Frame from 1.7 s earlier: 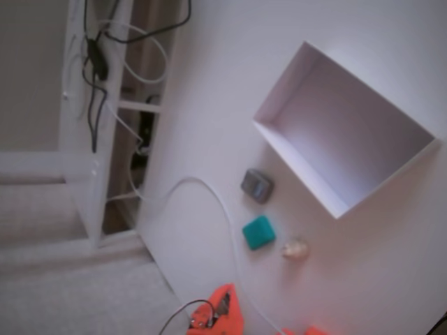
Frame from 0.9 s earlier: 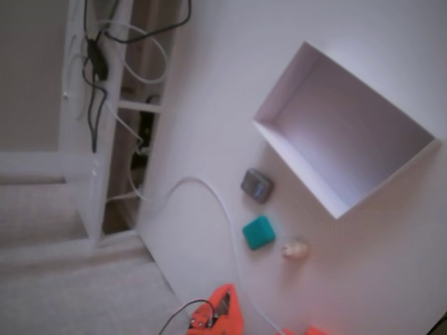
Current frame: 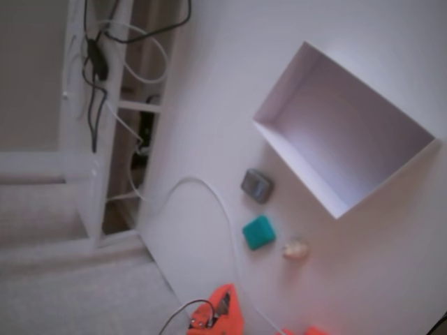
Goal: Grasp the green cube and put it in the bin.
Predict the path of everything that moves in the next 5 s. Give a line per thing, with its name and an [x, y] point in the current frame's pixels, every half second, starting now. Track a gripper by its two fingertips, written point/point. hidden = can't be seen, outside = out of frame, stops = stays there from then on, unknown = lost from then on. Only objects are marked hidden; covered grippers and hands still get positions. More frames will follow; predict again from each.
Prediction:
orange gripper: [227, 285]/[233, 285] [163, 286]/[198, 287] [146, 279]/[190, 284] [160, 265]/[200, 279] [177, 248]/[213, 267] [199, 232]/[234, 252] [210, 240]/[251, 260] [219, 229]/[261, 252] [228, 220]/[269, 244] [234, 220]/[272, 243] [237, 218]/[271, 238]

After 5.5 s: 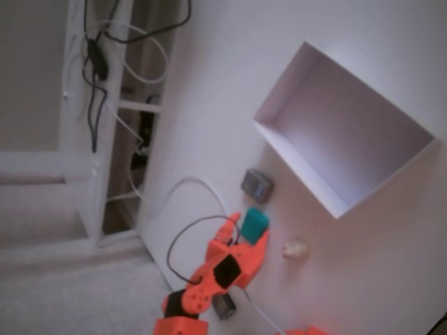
green cube: [254, 225] [252, 225] [245, 223] [233, 221] [220, 218] [255, 177] [288, 140] [299, 127] [298, 119] stops
orange gripper: [238, 214]/[267, 231] [242, 215]/[262, 227] [239, 215]/[254, 222] [226, 211]/[242, 216] [214, 207]/[230, 211] [247, 164]/[265, 174] [278, 130]/[296, 145] [236, 133]/[270, 148] [167, 151]/[218, 165] [141, 226]/[187, 226] [131, 285]/[171, 275]

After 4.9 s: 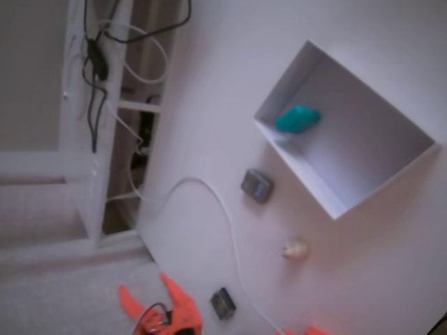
orange gripper: [121, 286]/[163, 274] [174, 282]/[206, 281] [217, 285]/[233, 288] [229, 290]/[235, 290] stops

